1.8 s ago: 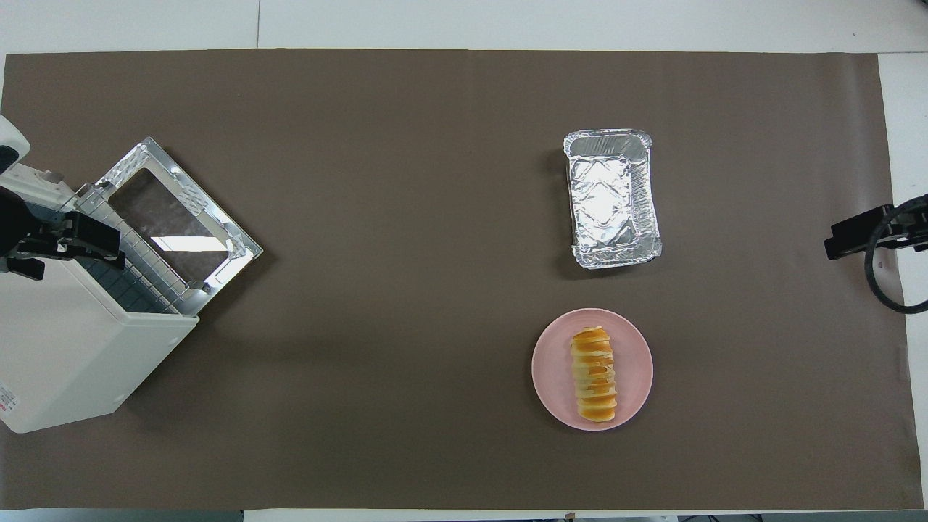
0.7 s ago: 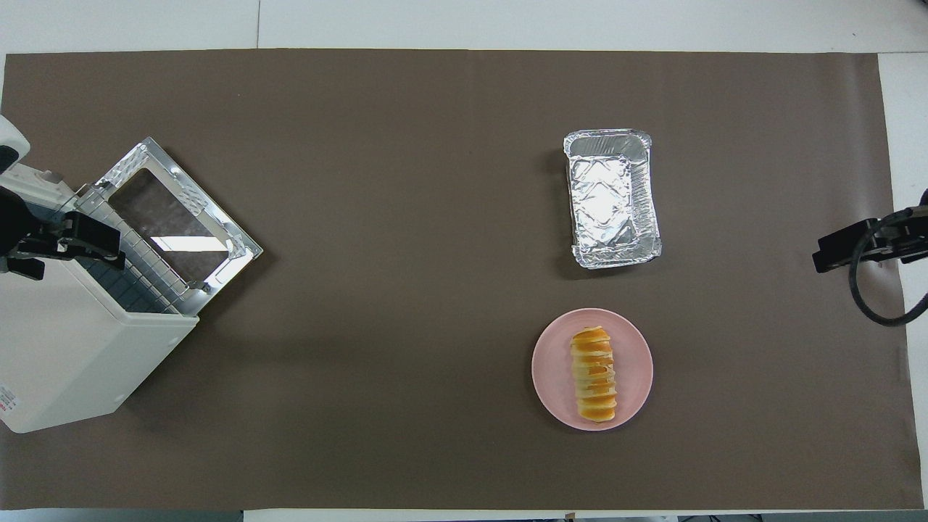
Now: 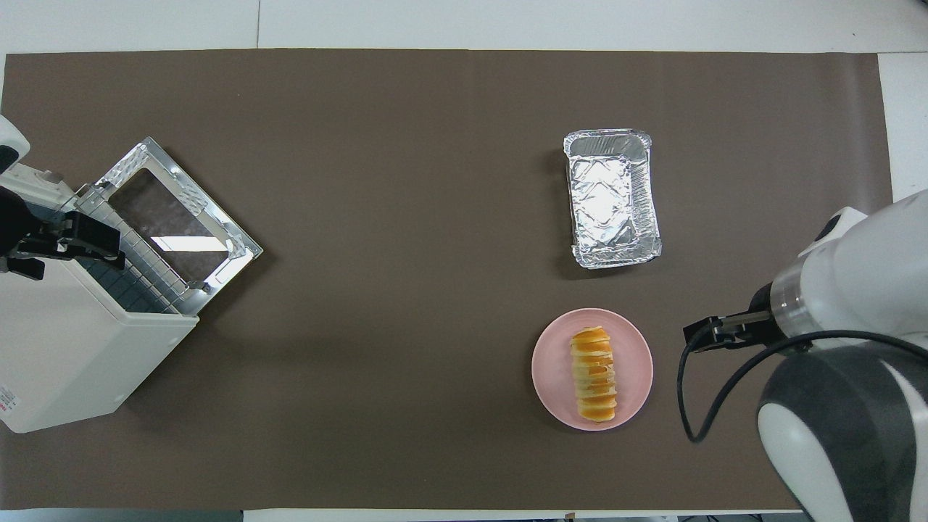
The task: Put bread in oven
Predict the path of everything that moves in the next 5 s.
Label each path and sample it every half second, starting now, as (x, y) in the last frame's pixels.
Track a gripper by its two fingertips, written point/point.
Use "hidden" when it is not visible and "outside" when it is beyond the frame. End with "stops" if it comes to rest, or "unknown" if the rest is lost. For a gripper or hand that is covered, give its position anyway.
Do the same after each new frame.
ridged golden bread roll: (593, 374) (593, 374) (593, 374) (591, 373) (598, 338) (614, 274) (645, 211) (618, 196) (609, 198) (601, 200) (597, 202)
robot's right gripper: (724, 366)/(659, 373) (648, 369)/(591, 375) (619, 360)/(568, 366) (601, 363)/(570, 366) (587, 353)/(578, 354) (614, 264)/(604, 265) (642, 204)/(632, 204) (619, 185)/(610, 185) (609, 188)/(600, 188) (624, 193)/(587, 195) (657, 175)/(604, 176)

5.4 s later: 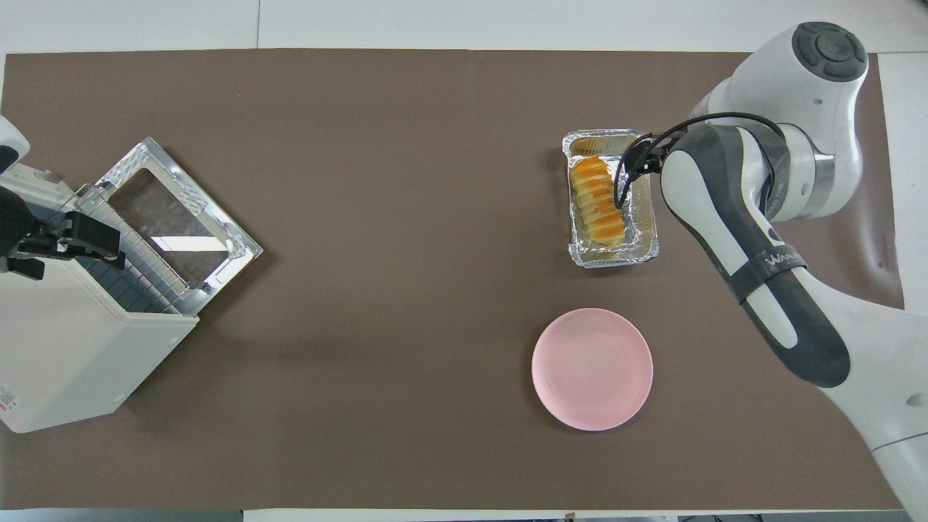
ridged golden bread roll: (597, 202) (597, 202) (597, 201) (596, 198) (549, 191) (451, 206) (377, 241) (391, 254) stops
aluminium foil tray: (609, 199) (609, 199) (608, 199) (604, 197) (553, 187) (452, 202) (376, 239) (393, 252) stops
robot's left gripper: (115, 260)/(38, 270) (115, 260)/(38, 270) (115, 260)/(38, 270) (115, 260)/(38, 270) (115, 260)/(38, 270) (125, 260)/(48, 268) (175, 239)/(103, 245) (168, 227)/(97, 236) (185, 220)/(114, 233) (261, 214)/(193, 228) (417, 232)/(356, 242)
robot's right gripper: (687, 177)/(634, 176) (672, 198)/(625, 197) (646, 198)/(637, 198) (637, 194)/(637, 194) (594, 176)/(593, 176) (453, 213)/(452, 212) (425, 244)/(424, 244) (432, 252)/(431, 252) (449, 253)/(410, 248) (538, 200)/(477, 180) (710, 168)/(643, 162)

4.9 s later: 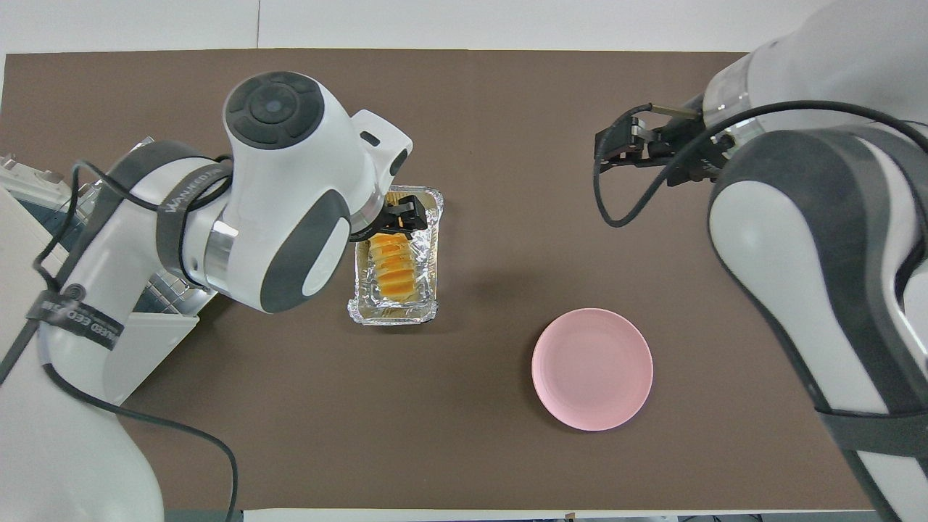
ridged golden bread roll: (392, 255) hidden hidden hidden hidden (379, 254) (270, 215) (188, 218) (141, 227) (108, 246) (98, 252)
aluminium foil tray: (394, 254) (394, 254) (394, 254) (394, 254) (394, 255) (380, 258) (266, 218) (181, 221) (134, 229) (99, 241) (90, 242)
robot's left gripper: (402, 229)/(341, 240) (459, 249)/(403, 257) (459, 243)/(408, 252) (451, 247)/(417, 253) (434, 255)/(432, 255) (418, 244)/(418, 244) (292, 179)/(292, 180) (202, 186)/(201, 187) (169, 198)/(168, 199) (143, 215)/(142, 216) (131, 226)/(130, 226)
robot's right gripper: (676, 175)/(610, 164) (825, 170)/(755, 177) (898, 227)/(821, 237) (896, 235)/(818, 247) (893, 221)/(815, 233) (888, 221)/(812, 232) stops

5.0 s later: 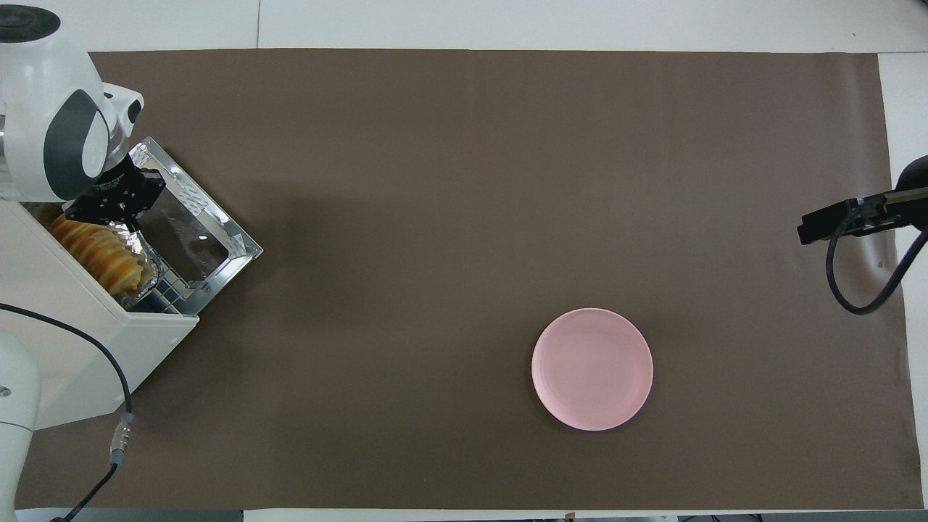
robot's left gripper: (131, 225)/(130, 225) (120, 232)/(120, 232) (128, 226)/(111, 233) (150, 204)/(88, 228) (157, 174)/(92, 197) (137, 180)/(61, 199) (122, 209)/(41, 218) (116, 239)/(33, 245) (117, 262)/(33, 266) (120, 254)/(37, 259) (121, 246)/(39, 250)

